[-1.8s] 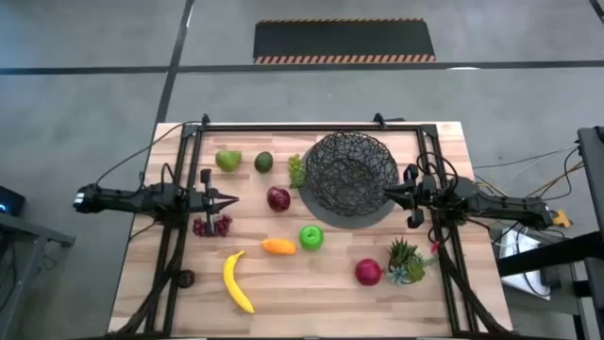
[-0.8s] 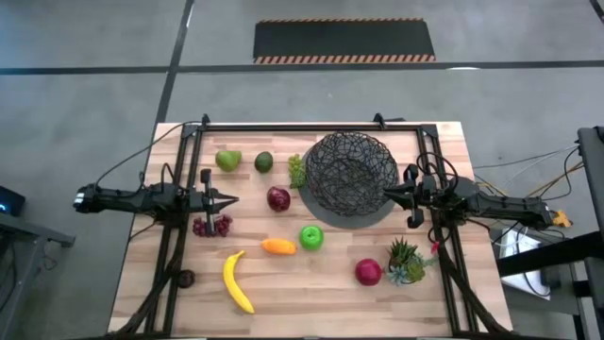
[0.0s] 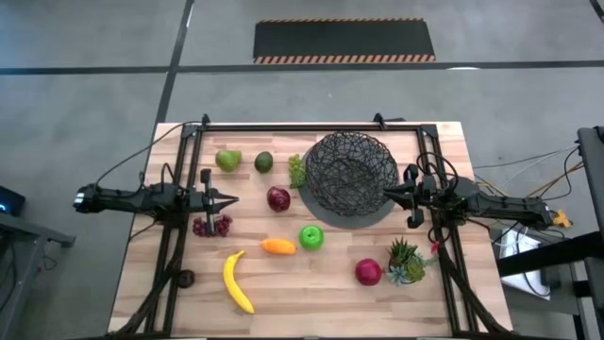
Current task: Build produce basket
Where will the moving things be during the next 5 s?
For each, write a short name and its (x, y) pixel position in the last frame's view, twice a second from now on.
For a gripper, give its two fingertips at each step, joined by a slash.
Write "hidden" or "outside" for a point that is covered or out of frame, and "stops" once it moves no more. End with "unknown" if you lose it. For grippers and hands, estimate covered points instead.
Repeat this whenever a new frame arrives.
robot's left gripper: (239, 200)/(239, 200) (239, 200)/(239, 200) (239, 198)/(239, 198) (234, 194)/(234, 194) (225, 186)/(225, 186) (212, 180)/(212, 180) (203, 177)/(203, 177) stops
robot's right gripper: (381, 196)/(381, 194) (381, 196)/(381, 194) (381, 195)/(381, 194) (381, 195)/(381, 194) (384, 182)/(384, 180) (376, 179)/(376, 177) (357, 194)/(357, 192) (331, 206)/(331, 204) (313, 217)/(313, 215) (307, 227)/(307, 223) (305, 237)/(304, 224)

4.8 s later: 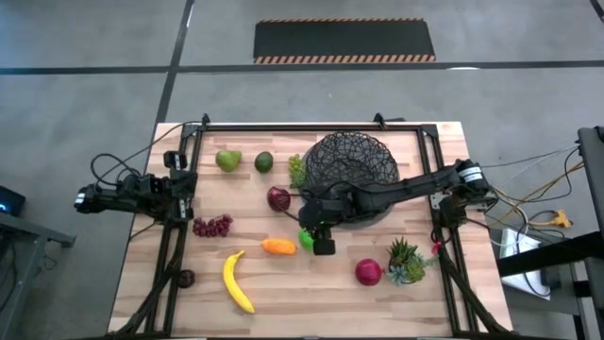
green apple: (311, 237) (311, 237) (311, 237) (314, 238) (317, 238) (318, 237) hidden (298, 222) stops
robot's right gripper: (305, 231)/(304, 220) (306, 239)/(305, 227) (307, 243)/(306, 231) (308, 241)/(308, 229) (308, 241)/(308, 229) (309, 240)/(309, 229) (309, 236)/(309, 234) (307, 235)/(307, 235) (307, 234)/(307, 234) (306, 231)/(306, 231) (290, 217)/(291, 204)

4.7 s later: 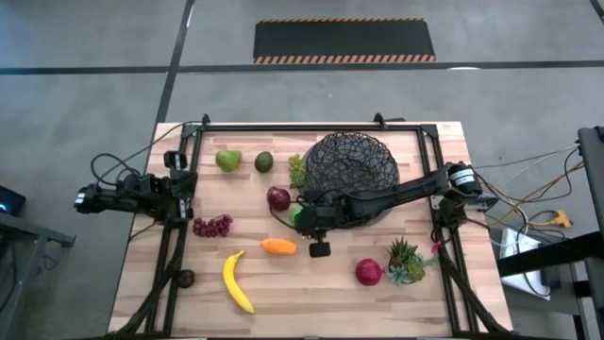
green apple: (301, 218) (302, 219) (303, 220) (303, 220) hidden hidden (301, 231) (317, 196) (343, 166) (341, 165) (339, 164)
robot's right gripper: (300, 229)/(300, 225) (289, 222)/(290, 206) (299, 225)/(299, 211) (300, 226)/(301, 213) (302, 219)/(303, 216) (302, 218)/(302, 218) (299, 230)/(299, 230) (319, 192)/(319, 192) (342, 163)/(342, 163) (339, 157)/(339, 157) (337, 157)/(338, 155)

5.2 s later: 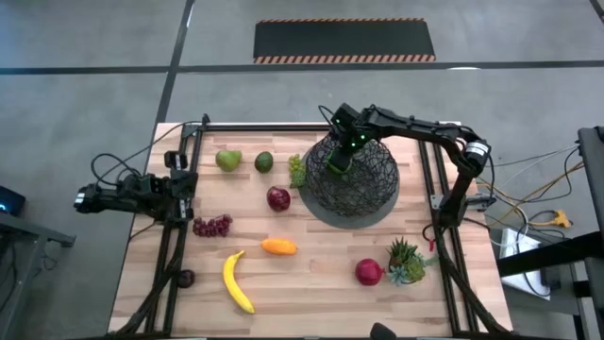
robot's left gripper: (202, 176)/(202, 176) (202, 176)/(202, 176) (204, 177)/(204, 177) (222, 184)/(222, 184) (242, 183)/(242, 183) (274, 181)/(274, 181) (294, 161)/(294, 161) (289, 176)/(289, 176) (289, 178)/(289, 178) (289, 180)/(289, 180) (286, 174)/(288, 178)
robot's right gripper: (336, 156)/(339, 151) (333, 149)/(337, 144) (325, 186)/(326, 182) (352, 199)/(353, 197) (358, 190)/(358, 189) (369, 191)/(369, 191) (378, 178)/(378, 178) (384, 176)/(384, 175) (382, 178)/(383, 175) (382, 179)/(383, 169) (382, 179)/(383, 165)

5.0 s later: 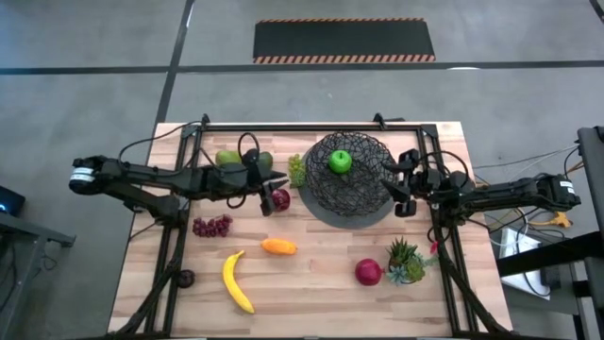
dark green avocado: (263, 161) (263, 161) hidden hidden hidden hidden hidden hidden hidden hidden (296, 176)
robot's left gripper: (286, 174)/(288, 178) (263, 151)/(272, 157) (262, 155)/(272, 161) (260, 156)/(270, 162) (257, 153)/(274, 163) (256, 155)/(273, 163) (257, 155)/(274, 164) (255, 156)/(272, 164) (257, 159)/(271, 166) (260, 148)/(273, 156) (296, 170)/(299, 189)
robot's right gripper: (382, 179)/(383, 165) (368, 181)/(370, 164) (365, 184)/(367, 164) (365, 184)/(367, 164) (365, 184)/(367, 164) (365, 184)/(367, 164) (365, 184)/(367, 164) (365, 184)/(367, 164) (365, 184)/(367, 164) (365, 185)/(367, 164) (359, 198)/(359, 178)

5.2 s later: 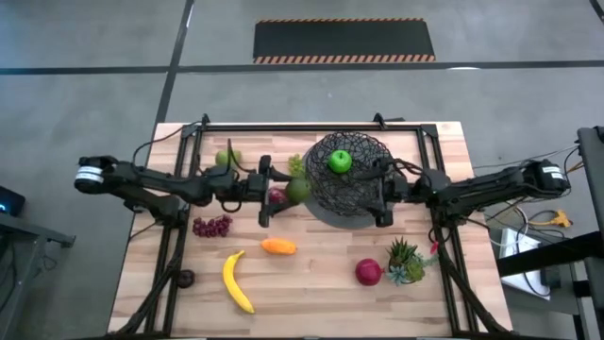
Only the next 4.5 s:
dark green avocado: (298, 191) (306, 196) (311, 197) (312, 196) (312, 196) (320, 192) (339, 182) (354, 173) (354, 168) (356, 159)
robot's left gripper: (298, 180)/(298, 200) (307, 185)/(306, 206) (312, 184)/(312, 205) (312, 182)/(312, 204) (311, 181)/(311, 206) (307, 173)/(310, 202) (300, 166)/(306, 194) (299, 169)/(305, 196) (288, 156)/(299, 181) (292, 169)/(303, 190)
robot's right gripper: (353, 200)/(351, 179) (327, 203)/(325, 178) (313, 208)/(309, 184) (310, 202)/(308, 185) (310, 204)/(307, 187) (319, 188)/(323, 173) (356, 162)/(368, 156) (356, 157)/(368, 152) stops

